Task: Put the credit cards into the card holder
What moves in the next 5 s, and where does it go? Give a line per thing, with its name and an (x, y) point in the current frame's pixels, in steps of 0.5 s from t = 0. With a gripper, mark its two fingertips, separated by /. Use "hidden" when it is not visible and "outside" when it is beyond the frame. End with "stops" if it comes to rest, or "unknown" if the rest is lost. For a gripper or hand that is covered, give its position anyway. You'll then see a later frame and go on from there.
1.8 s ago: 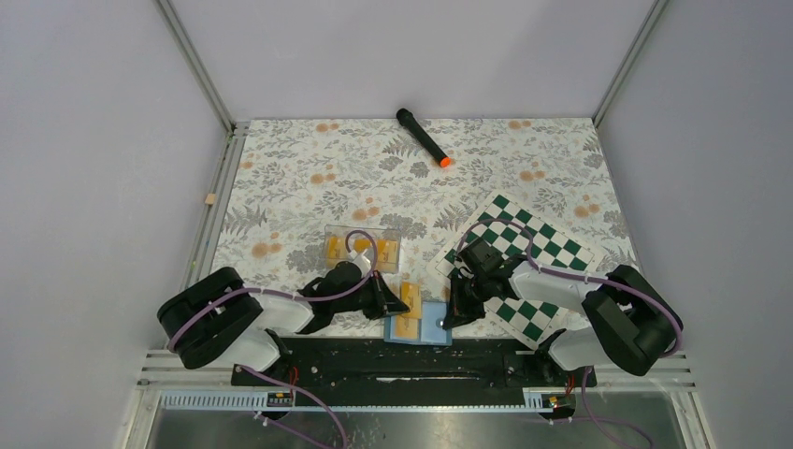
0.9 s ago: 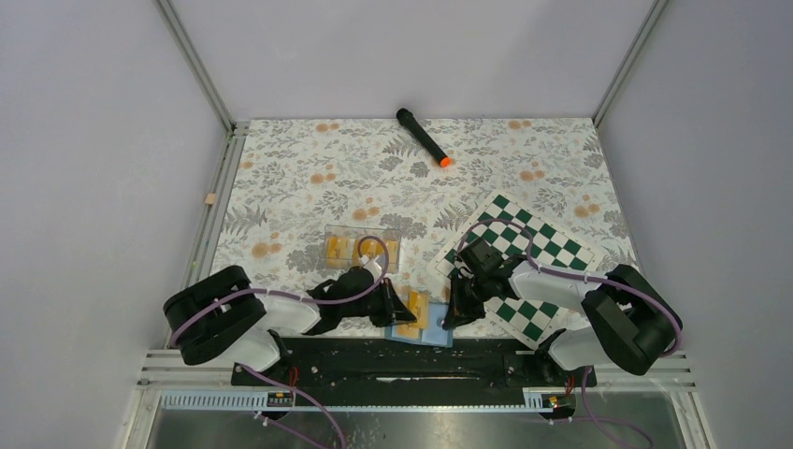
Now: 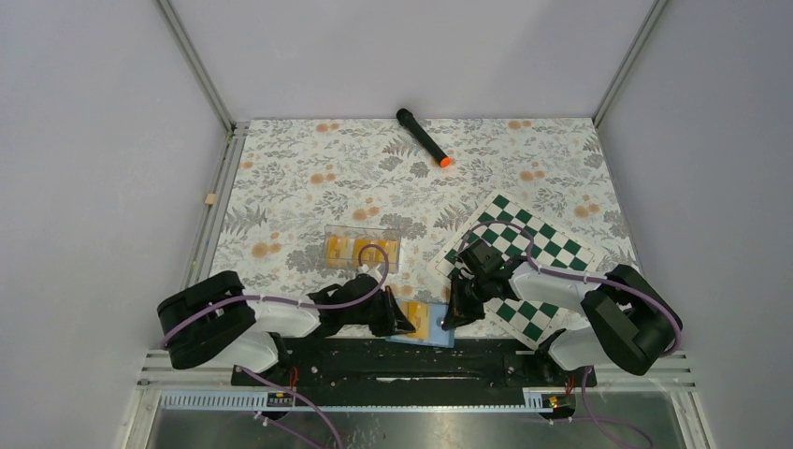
orange credit card: (418, 320) (422, 320) (425, 321) (426, 323) (429, 324) (432, 325) (434, 326) stops
robot's left gripper: (414, 329)/(414, 329) (419, 329)/(419, 329) (422, 329)/(422, 329) (419, 331)/(419, 331) (427, 333)/(427, 333) (422, 332)/(431, 331) (417, 326)/(433, 327) (424, 329)/(436, 332) (427, 330)/(442, 334) (407, 311)/(431, 318) (383, 322)/(398, 318)
robot's right gripper: (444, 327)/(444, 327) (444, 327)/(444, 327) (453, 319)/(463, 322) (454, 321)/(461, 324) (452, 322)/(458, 325) (451, 322)/(456, 325) (450, 322)/(456, 325) (450, 322)/(456, 325) (449, 322)/(455, 325) (451, 321)/(458, 323) (452, 315)/(453, 315)

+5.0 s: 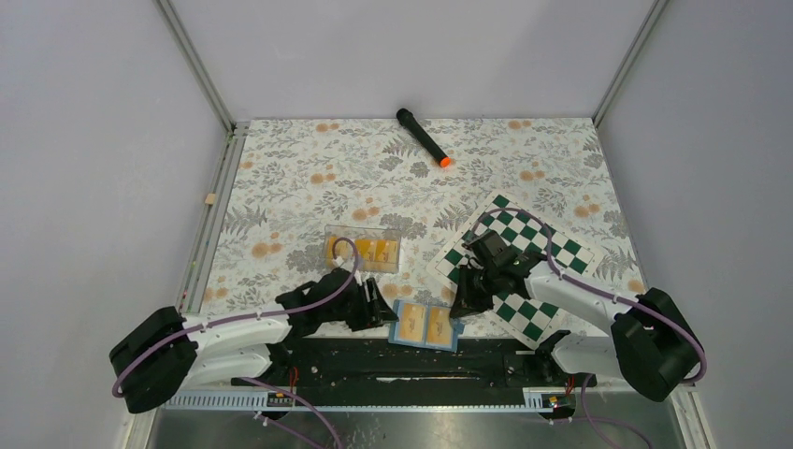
blue card holder: (425, 325) (425, 326) (427, 327) (430, 327) (429, 326) (411, 318) stops
orange credit card: (439, 326) (439, 326) (443, 328) (444, 328) (443, 328) (425, 319) hidden hidden hidden hidden hidden
robot's left gripper: (384, 322)/(397, 317) (403, 312)/(411, 310) (399, 321)/(410, 319) (408, 321)/(414, 320) (414, 320)/(414, 320) (401, 312)/(405, 312) (427, 321)/(439, 321) (418, 303)/(430, 302) (366, 284)/(378, 277) (356, 242)/(368, 237) (361, 249)/(372, 246)
robot's right gripper: (451, 315)/(451, 315) (434, 323)/(434, 323) (430, 324)/(430, 324) (430, 324)/(430, 324) (431, 322)/(431, 322) (437, 317)/(437, 317) (452, 304)/(452, 304) (451, 306)/(451, 306) (437, 294)/(438, 294) (406, 259)/(418, 261) (393, 247)/(404, 250)

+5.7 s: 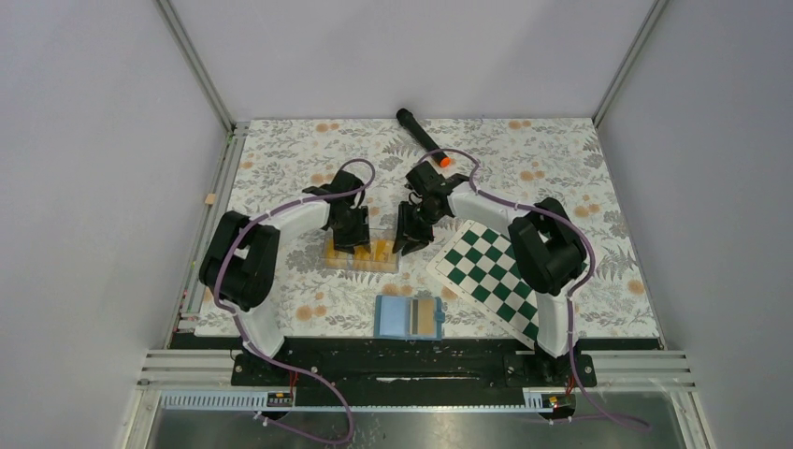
robot's left gripper: (355, 252)/(369, 249) (375, 250)/(385, 248) (378, 256)/(390, 254) (367, 252)/(381, 250) (365, 250)/(379, 249) (371, 254)/(381, 253) (379, 256)/(380, 256) (392, 256)/(392, 256) (375, 258)/(381, 258) stops

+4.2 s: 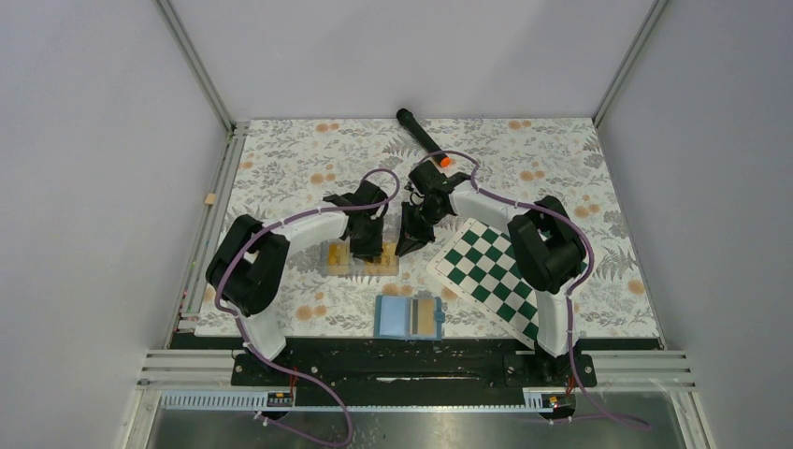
orange credit card: (373, 254) (374, 254) (374, 254) (374, 254) (374, 254) (374, 254) (380, 237) (384, 219) (389, 239) (395, 261) (404, 283)
robot's left gripper: (373, 260)/(379, 260) (381, 261)/(381, 261) (381, 258)/(382, 259) (388, 254)/(388, 254) (393, 253)/(396, 253) (392, 254)/(396, 254) (394, 264)/(394, 264) (388, 232)/(389, 232) (397, 282)/(397, 282) (404, 284)/(405, 284) (394, 293)/(401, 289)
robot's right gripper: (397, 254)/(398, 254) (399, 255)/(400, 256) (399, 255)/(400, 256) (399, 256)/(400, 256) (399, 256)/(400, 256) (399, 256)/(400, 256) (398, 256)/(399, 256) (397, 232)/(416, 236) (413, 266)/(427, 273) (399, 273)/(400, 273) (408, 282)/(408, 282)

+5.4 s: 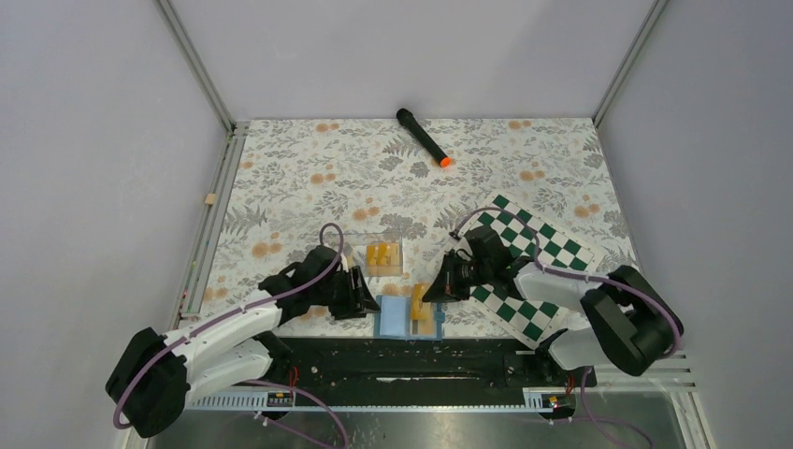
blue card holder: (409, 318) (409, 318) (410, 317) (411, 317) (413, 316) (414, 318) (416, 320) (422, 319) (422, 320) (421, 322) (430, 321)
orange credit card: (421, 301) (415, 299) (415, 303) (415, 308) (415, 312) (414, 315) (413, 317) (418, 318) (416, 319) (409, 321) (416, 321)
robot's left gripper: (367, 313)/(379, 309) (369, 315)/(374, 314) (372, 317)/(373, 317) (376, 317)/(376, 316) (378, 317)/(379, 316) (379, 316)/(380, 316) (380, 316)/(380, 316) (382, 316)/(382, 315) (389, 315)/(390, 315) stops
robot's right gripper: (424, 298)/(424, 298) (419, 296)/(419, 296) (418, 298)/(418, 298) (415, 303)/(415, 303) (416, 310)/(416, 310) (416, 314)/(416, 314) (411, 315)/(413, 316) (410, 312)/(424, 316) (407, 314)/(422, 318) (404, 319)/(410, 321) (404, 316)/(426, 318)

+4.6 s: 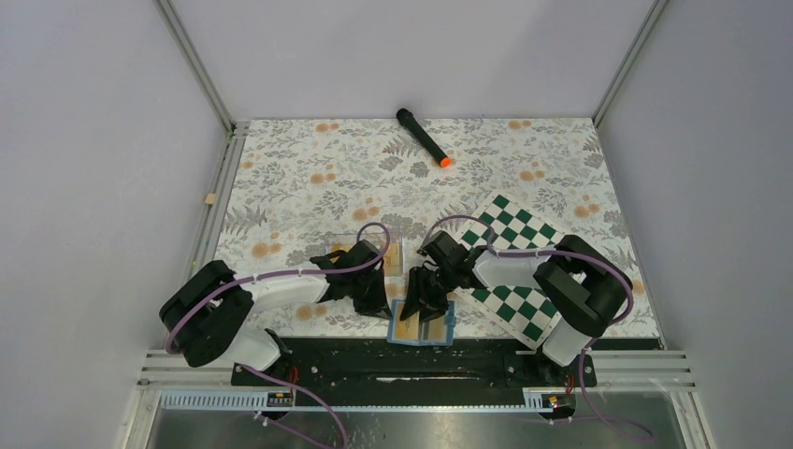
blue card holder: (421, 322) (433, 321) stops
orange credit card: (408, 321) (419, 320) stops
robot's left gripper: (391, 316)/(391, 316) (387, 312)/(388, 312) (385, 277)/(392, 275) (368, 246)/(378, 243) (374, 253)/(382, 251) (378, 258)/(386, 256) (385, 258)/(386, 257) (385, 258)/(386, 258) (395, 251)/(395, 251) (383, 258)/(384, 258) (382, 261)/(384, 261)
robot's right gripper: (402, 318)/(413, 322) (407, 316)/(429, 318) (407, 303)/(430, 302) (407, 271)/(429, 272) (399, 258)/(414, 259) (400, 260)/(403, 261) stops

